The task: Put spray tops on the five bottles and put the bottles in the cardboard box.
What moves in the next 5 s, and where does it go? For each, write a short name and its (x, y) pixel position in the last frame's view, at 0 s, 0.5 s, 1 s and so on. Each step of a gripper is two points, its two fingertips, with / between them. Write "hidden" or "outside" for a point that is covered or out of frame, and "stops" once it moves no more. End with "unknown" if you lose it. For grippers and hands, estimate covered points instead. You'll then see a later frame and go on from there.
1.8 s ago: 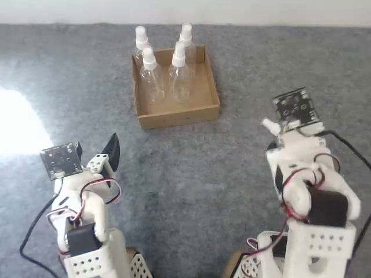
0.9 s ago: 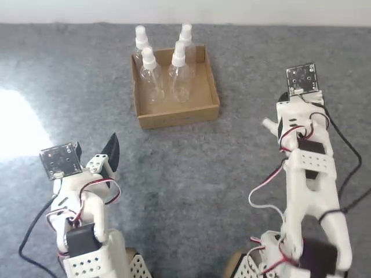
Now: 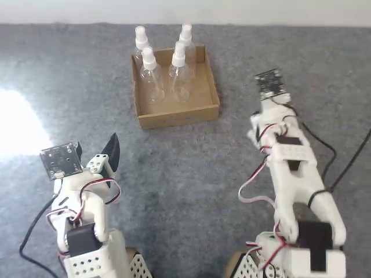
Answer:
clear plastic bottle: hidden (230, 129) (233, 135) (257, 130) (277, 122) (270, 119) (254, 125) (279, 128) (299, 131) (305, 131) (309, 132)
white spray top with tube: (264, 153) (232, 170) hidden (232, 170) stops
left gripper: (78, 141)/(115, 133) (78, 141)/(115, 133) (78, 141)/(115, 133) (78, 141)/(115, 133) (78, 141)/(115, 133) (78, 141)/(115, 133) (79, 140)/(116, 132) (96, 136)/(134, 136) (135, 134)/(171, 144) (175, 138)/(207, 144) (196, 142)/(222, 143)
right gripper: (256, 112)/(279, 108) (213, 130)/(237, 119) (215, 135)/(242, 122) (240, 130)/(268, 121) (261, 118)/(290, 114) (254, 112)/(283, 108) (238, 119)/(265, 112) (265, 121)/(293, 120) (286, 123)/(313, 126) (292, 123)/(319, 127) (296, 123)/(323, 128)

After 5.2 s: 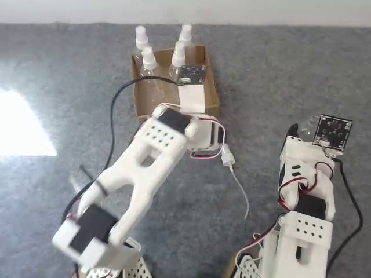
clear plastic bottle: (310, 133) (310, 133) (310, 133) (310, 133) (307, 132) (299, 131) (293, 133) (264, 142) (235, 151) (213, 159) (203, 166)
white spray top with tube: (232, 170) (232, 170) (223, 170) (214, 170) (206, 171) (197, 168) (184, 160) (169, 149) (155, 139) (137, 129) (126, 127)
left gripper: (200, 141)/(223, 142) (219, 145)/(238, 144) (216, 147)/(231, 146) (212, 148)/(223, 149) (207, 150)/(216, 151) (197, 144)/(207, 146) (181, 135)/(191, 136) (162, 123)/(175, 123) (144, 111)/(158, 110) (121, 103)/(137, 101) (103, 103)/(120, 101)
right gripper: (296, 123)/(323, 129) (296, 123)/(323, 129) (296, 123)/(323, 129) (296, 123)/(323, 129) (294, 123)/(322, 128) (286, 123)/(313, 126) (280, 126)/(307, 127) (249, 136)/(275, 130) (217, 146)/(242, 133) (194, 156)/(218, 138) (184, 165)/(205, 145)

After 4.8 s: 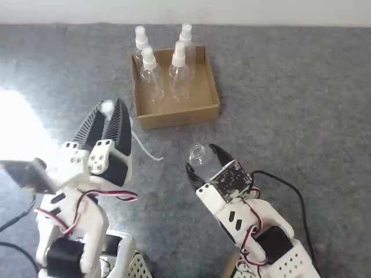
clear plastic bottle: (206, 164) (199, 169) (192, 174) (190, 175) (190, 175) (190, 175) (189, 175) (189, 175) (190, 175) (194, 173) (195, 173)
white spray top with tube: (125, 125) (128, 130) (132, 135) (125, 136) (120, 136) (131, 138) (144, 139) (154, 145) (165, 151) (180, 157) (182, 158)
left gripper: (103, 101)/(119, 98) (104, 107)/(121, 105) (106, 112)/(123, 111) (97, 114)/(115, 112) (90, 115)/(108, 113) (104, 116)/(121, 114) (122, 115)/(138, 114) (135, 120)/(152, 121) (151, 126)/(168, 129) (172, 134)/(187, 139) (172, 135)/(189, 140)
right gripper: (187, 163)/(209, 144) (178, 168)/(199, 147) (169, 173)/(188, 150) (168, 174)/(186, 151) (168, 175)/(186, 151) (168, 175)/(185, 152) (167, 176)/(185, 152) (167, 176)/(185, 153) (168, 176)/(186, 152) (172, 176)/(191, 150) (173, 176)/(192, 151)

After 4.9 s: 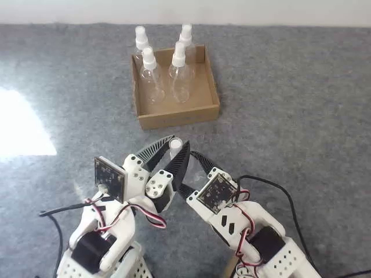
clear plastic bottle: (194, 173) (196, 171) (199, 169) (204, 164) (224, 145) (215, 111) (194, 111) (173, 112) (177, 118) (177, 118) (172, 114)
white spray top with tube: (181, 158) (184, 157) (187, 156) (193, 150) (216, 129) (206, 92) (182, 92) (159, 92) (166, 100) (167, 102) (172, 106)
left gripper: (174, 136)/(189, 140) (166, 135)/(188, 140) (159, 134)/(187, 141) (150, 132)/(185, 140) (140, 128)/(176, 134) (141, 129)/(183, 138) (143, 129)/(184, 140) (146, 130)/(186, 143) (144, 124)/(182, 139) (144, 124)/(183, 139) (140, 121)/(178, 135)
right gripper: (173, 177)/(191, 151) (176, 173)/(195, 150) (179, 170)/(199, 148) (184, 161)/(206, 142) (199, 134)/(227, 118) (190, 103)/(221, 86) (168, 106)/(197, 87) (146, 108)/(174, 89) (149, 114)/(177, 92) stops

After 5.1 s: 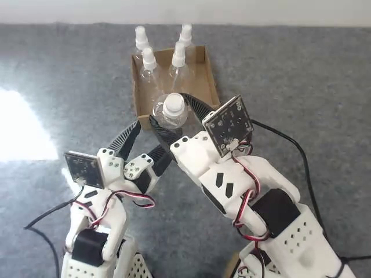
clear plastic bottle: (170, 112) (183, 100) (195, 87) (200, 80) (204, 83) (205, 89) stops
white spray top with tube: (173, 107) (183, 90) (193, 74) (198, 65) (201, 68) (201, 74) (201, 77) (199, 77) (198, 76) (198, 76) hidden
left gripper: (139, 120)/(177, 134) (118, 120)/(157, 124) (96, 121)/(136, 114) (87, 120)/(127, 108) stops
right gripper: (150, 115)/(180, 93) (162, 98)/(192, 80) (174, 81)/(204, 67) (182, 72)/(211, 61) (188, 75)/(215, 66) (190, 82)/(216, 74) (190, 86)/(216, 77) (189, 86)/(215, 77) (188, 87)/(214, 78) (189, 87)/(216, 78) (191, 88)/(221, 79)

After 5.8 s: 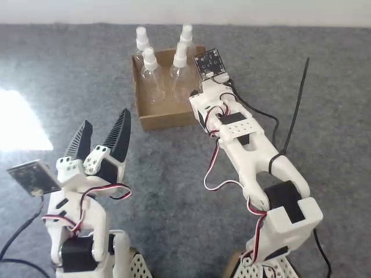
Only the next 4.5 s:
left gripper: (86, 120)/(126, 108) (86, 120)/(126, 108) (86, 120)/(126, 108) (86, 120)/(126, 108) (86, 120)/(126, 108) (85, 118)/(122, 107) (80, 111)/(106, 103) (85, 115)/(108, 108) (90, 121)/(111, 115) (90, 120)/(103, 116)
right gripper: (194, 90)/(230, 79) (193, 94)/(231, 83) (193, 98)/(233, 86) (192, 99)/(231, 87) (191, 99)/(226, 86) (192, 97)/(221, 84) (202, 85)/(213, 82) (218, 98)/(224, 96) (227, 116)/(233, 115) (226, 123)/(231, 122)

